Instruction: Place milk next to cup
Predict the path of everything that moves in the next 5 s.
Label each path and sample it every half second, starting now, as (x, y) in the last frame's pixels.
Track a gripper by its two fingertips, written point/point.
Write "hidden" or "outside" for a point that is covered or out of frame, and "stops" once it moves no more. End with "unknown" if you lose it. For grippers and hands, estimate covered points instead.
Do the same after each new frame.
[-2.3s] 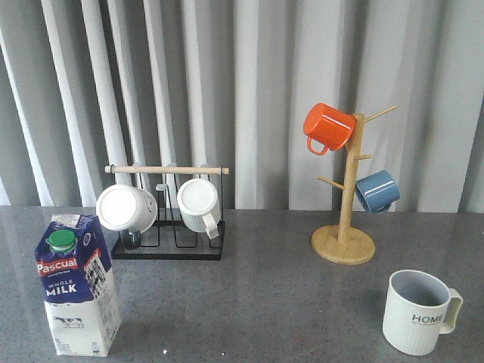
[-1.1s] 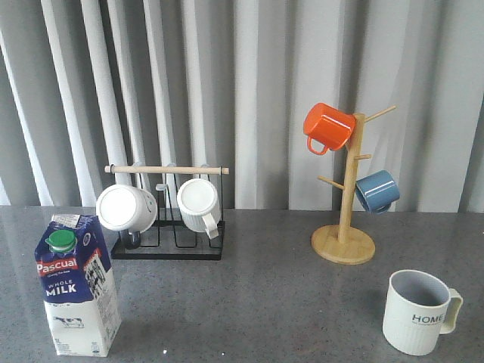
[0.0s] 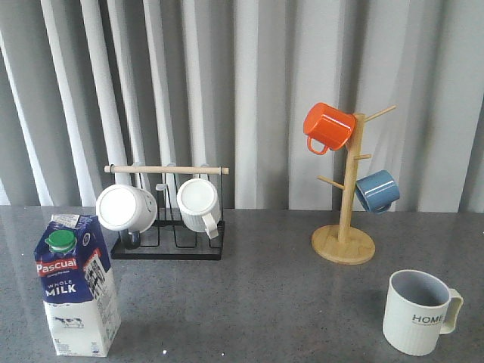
white HOME mug: (420, 312) (420, 312) (420, 312) (420, 312) (420, 312) (420, 312) (420, 312) (420, 305) (338, 292) (285, 294) (278, 306)
robot's left gripper: outside outside/(2, 280) stops
robot's right gripper: outside (470, 289)/outside (480, 291)/outside outside (474, 338)/outside (465, 333)/outside (448, 322)/outside (446, 317)/(448, 317) (356, 290)/(358, 289) (299, 298)/(301, 297) (304, 315)/(306, 315)

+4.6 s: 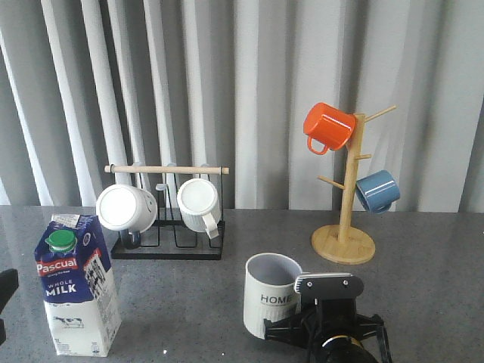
white HOME mug: (277, 296) (278, 309) stops
robot's left gripper: outside outside outside outside outside outside outside outside outside/(10, 251) (26, 238)/(75, 239) (53, 266)/(97, 266)
robot's right gripper: (301, 303)/(303, 303) (303, 314)/(305, 314) (302, 325)/(317, 322) (322, 286)/(339, 281) (479, 266)/outside outside outside stops

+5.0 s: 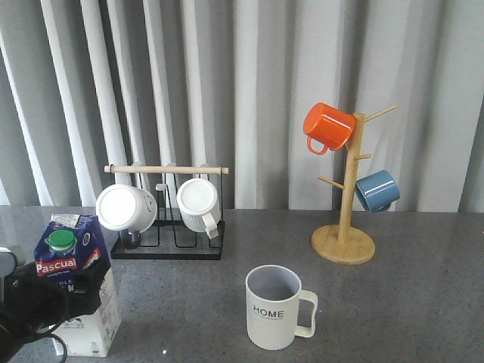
blue and white milk carton: (79, 286) (73, 279) (65, 275) (132, 275) (198, 275) (209, 276) stops
robot's left gripper: (53, 266)/(97, 266) (59, 261)/(86, 261) (50, 261)/(77, 257) (125, 221)/(157, 217) (190, 253)/(219, 252) (201, 257)/(230, 255) (201, 260)/(229, 257) (201, 260)/(229, 257) (201, 260)/(230, 258) (193, 252)/(241, 249) (169, 143)/(185, 142)

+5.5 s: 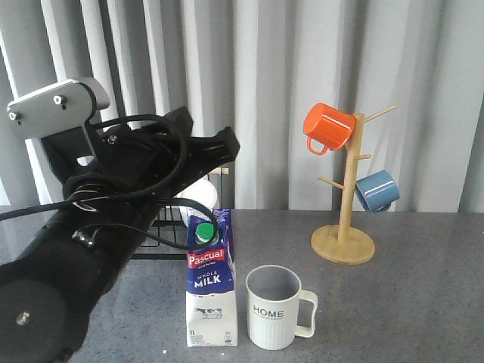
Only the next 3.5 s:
robot's left gripper: (185, 110)/(185, 110) (290, 220)/(290, 220) outside outside outside outside stops

